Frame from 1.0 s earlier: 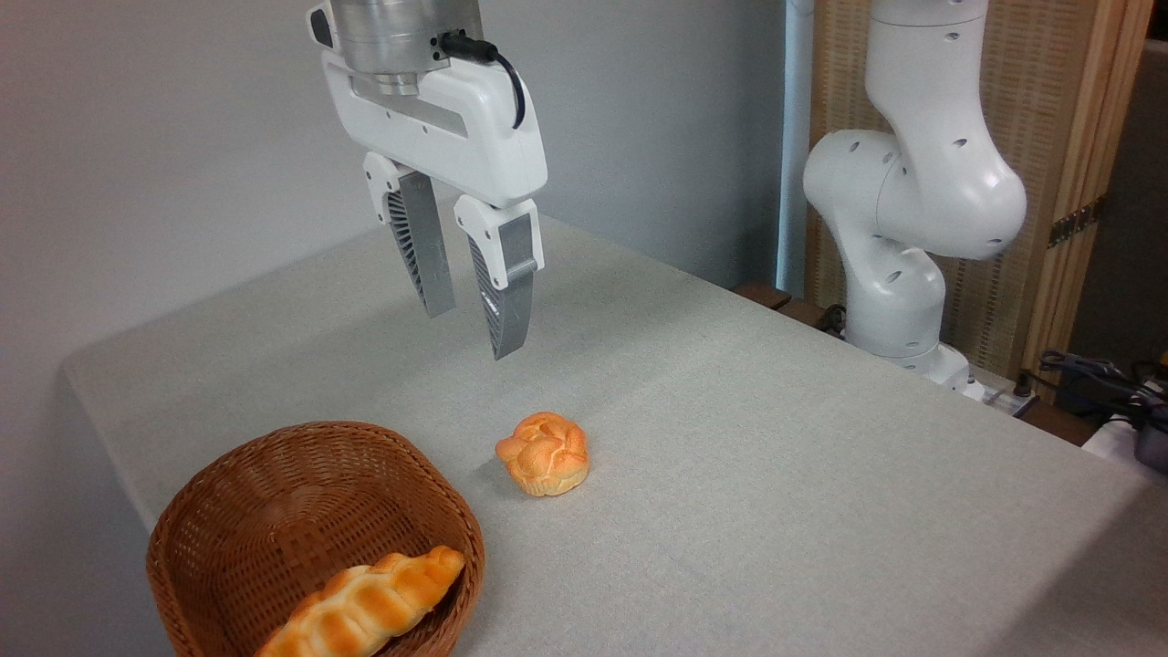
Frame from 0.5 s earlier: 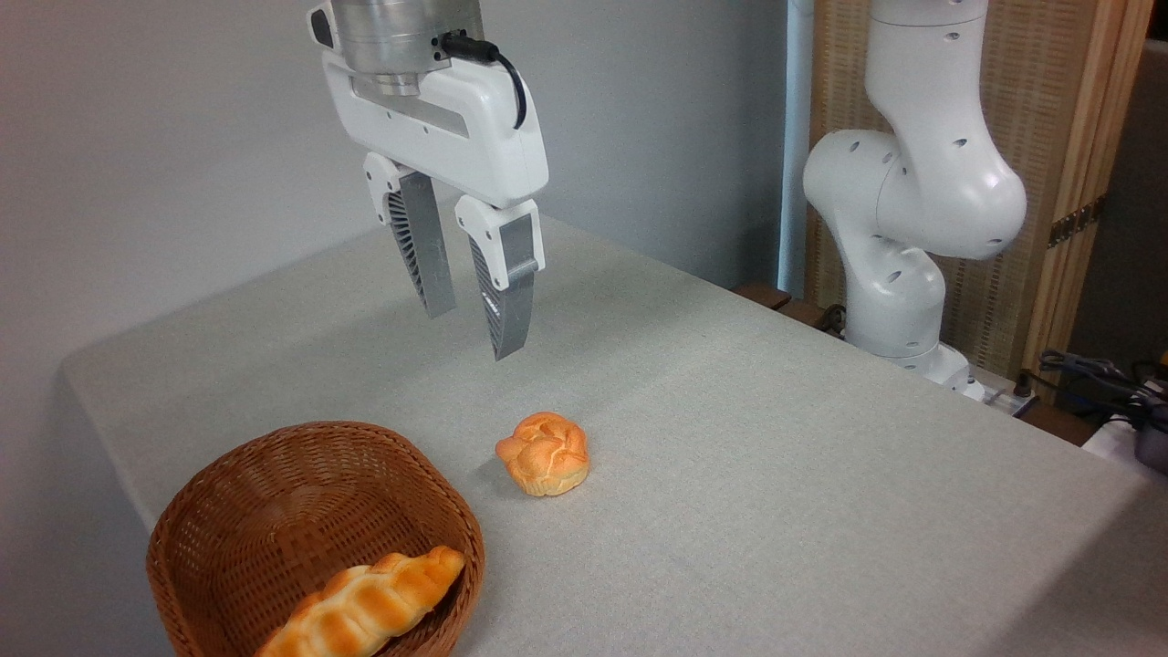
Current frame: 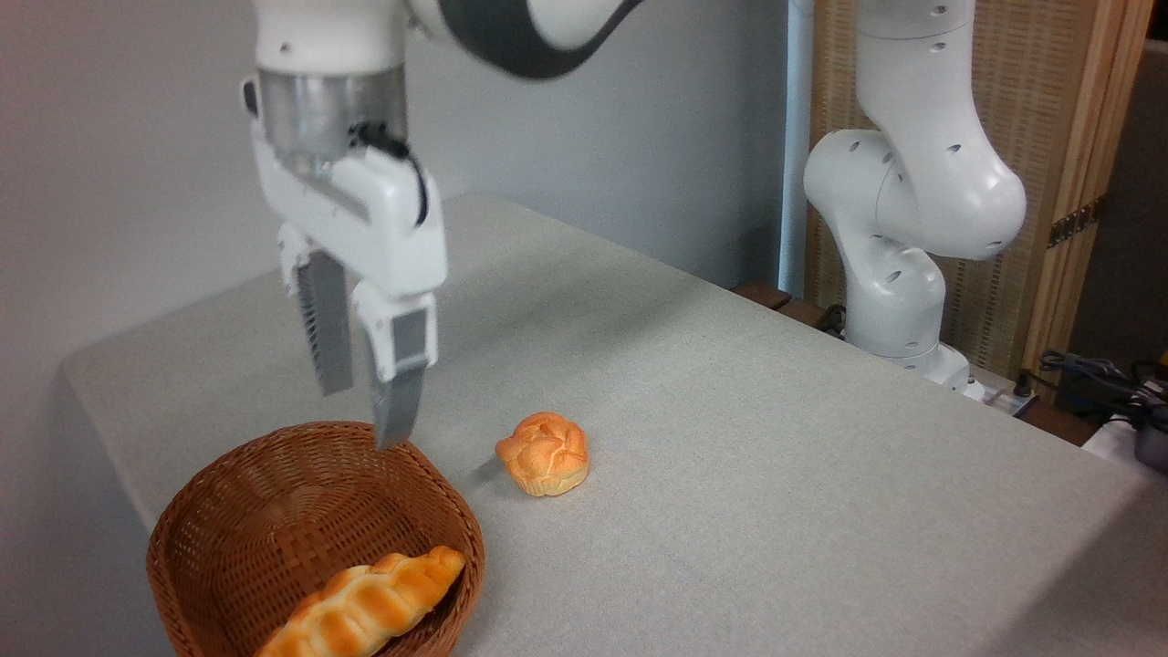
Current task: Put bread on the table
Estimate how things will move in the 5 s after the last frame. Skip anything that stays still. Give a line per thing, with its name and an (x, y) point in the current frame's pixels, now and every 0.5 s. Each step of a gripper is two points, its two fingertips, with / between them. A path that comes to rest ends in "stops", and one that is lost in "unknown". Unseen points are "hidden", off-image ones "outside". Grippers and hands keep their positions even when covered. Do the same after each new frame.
long braided bread loaf: (358, 611) (358, 611) (356, 622) (356, 624) (343, 616) (328, 605) (341, 566) (375, 510) (456, 491) (568, 496) (607, 502)
robot gripper: (338, 389)/(392, 443) (327, 491)/(380, 551) (331, 575)/(375, 632) (334, 597)/(376, 649) (325, 590)/(359, 631) (315, 579)/(337, 608) (331, 538)/(352, 562) (366, 477)/(391, 501) (444, 459)/(468, 482) (550, 470)/(570, 492) (584, 474)/(609, 501)

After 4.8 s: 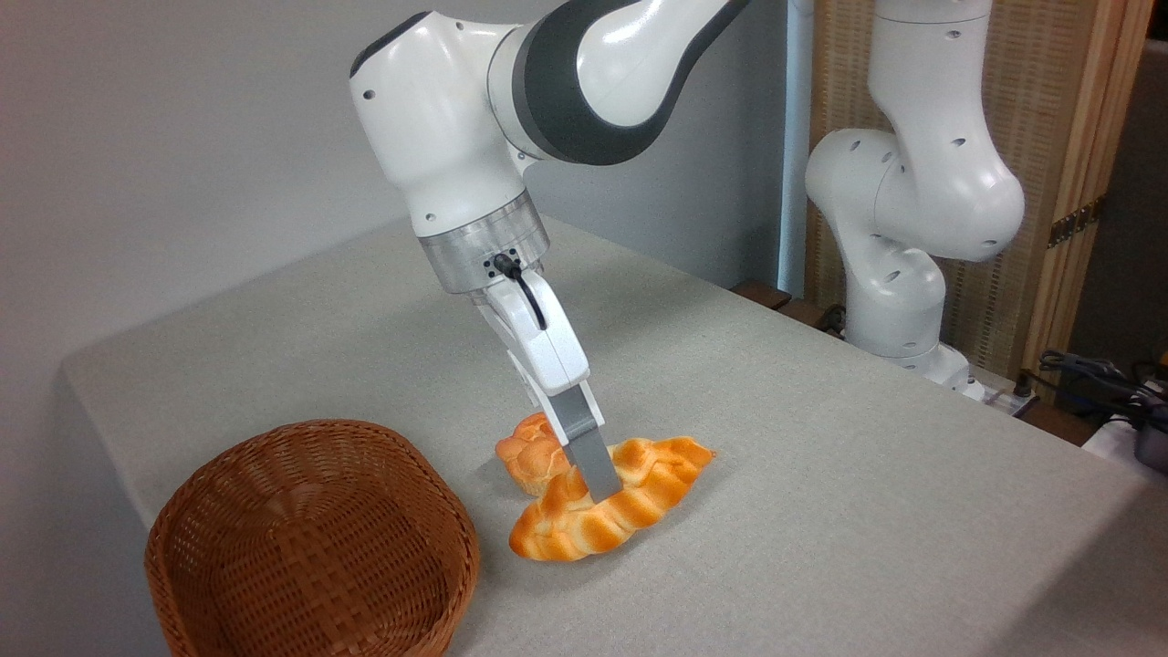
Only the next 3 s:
robot gripper: (589, 476)/(608, 498) (575, 469)/(610, 506) (518, 432)/(570, 475) (446, 343)/(510, 384) (443, 287)/(513, 328) (441, 295)/(512, 336) (438, 307)/(506, 347)

